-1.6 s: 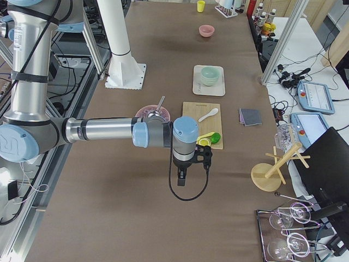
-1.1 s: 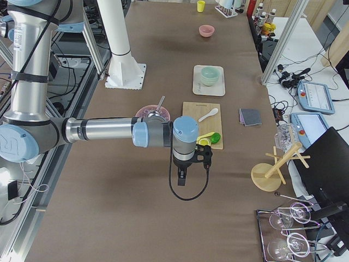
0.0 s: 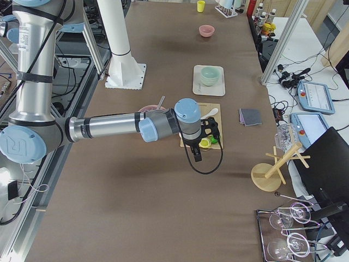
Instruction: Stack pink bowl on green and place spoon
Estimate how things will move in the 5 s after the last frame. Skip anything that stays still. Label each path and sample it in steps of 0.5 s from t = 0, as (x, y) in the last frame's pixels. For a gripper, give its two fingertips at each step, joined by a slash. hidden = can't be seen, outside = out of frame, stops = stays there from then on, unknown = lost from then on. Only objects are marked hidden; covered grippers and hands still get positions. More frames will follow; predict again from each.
robot's left gripper: outside outside (205, 1)/(202, 5) (205, 9)/(203, 14) (207, 18)/(204, 22) (207, 22)/(205, 25) (207, 24)/(206, 25) (208, 24)/(207, 26) stops
robot's right gripper: (192, 141)/(197, 158) (192, 141)/(199, 158) (190, 138)/(197, 153) (191, 134)/(197, 148) stops

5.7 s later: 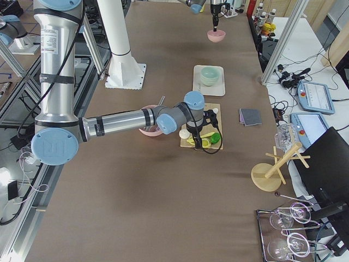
small pink bowl: (216, 36) (214, 49) (211, 61) (209, 71) stops
robot's left gripper: (215, 32)/(215, 32) (213, 46)/(213, 46) (209, 60)/(210, 60) (206, 65)/(206, 66) (205, 66)/(206, 66) (206, 66)/(206, 66) (207, 66)/(207, 66) (207, 66)/(208, 66) (208, 56)/(211, 60) (210, 30)/(210, 34) (209, 6)/(206, 9)
robot's right gripper: (192, 132)/(197, 146) (192, 132)/(197, 146) (192, 132)/(197, 146) (192, 133)/(197, 147) (192, 133)/(197, 147) (192, 133)/(197, 147) (192, 132)/(197, 147) (192, 133)/(197, 147) (193, 132)/(198, 146) (199, 124)/(205, 137) (200, 115)/(209, 124)

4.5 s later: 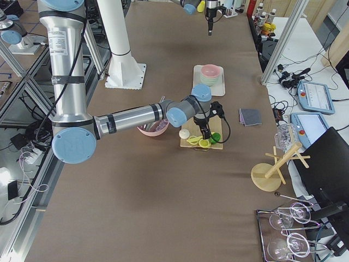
white spoon: (209, 114) (209, 114) (209, 114) (209, 114) (209, 114) (210, 111) (212, 104) (212, 95) (211, 84) (210, 73) (210, 69)
robot's left gripper: (210, 31)/(210, 35) (209, 7)/(206, 10) outside/(203, 1) outside/(203, 1) outside/(203, 1) outside/(203, 1) outside/(203, 1) outside outside stops
robot's right gripper: (198, 125)/(205, 138) (200, 115)/(209, 124) (200, 110)/(209, 119) (201, 114)/(207, 119) (202, 116)/(205, 120) (203, 117)/(205, 120) (208, 110)/(210, 112) (211, 92)/(212, 94) (204, 73)/(205, 75) (201, 67)/(202, 68) (203, 68)/(203, 70)

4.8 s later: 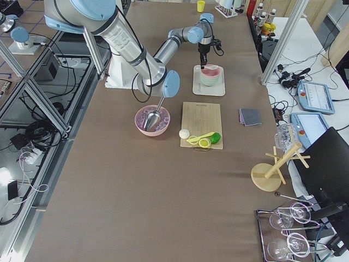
robot's right gripper: (202, 68)/(202, 69) (203, 69)/(203, 71) (204, 66)/(206, 72) (217, 65)/(219, 73) (234, 80)/(236, 91) (234, 116)/(238, 130) (212, 153)/(215, 170) (187, 170)/(186, 189) (183, 171)/(182, 190) stops

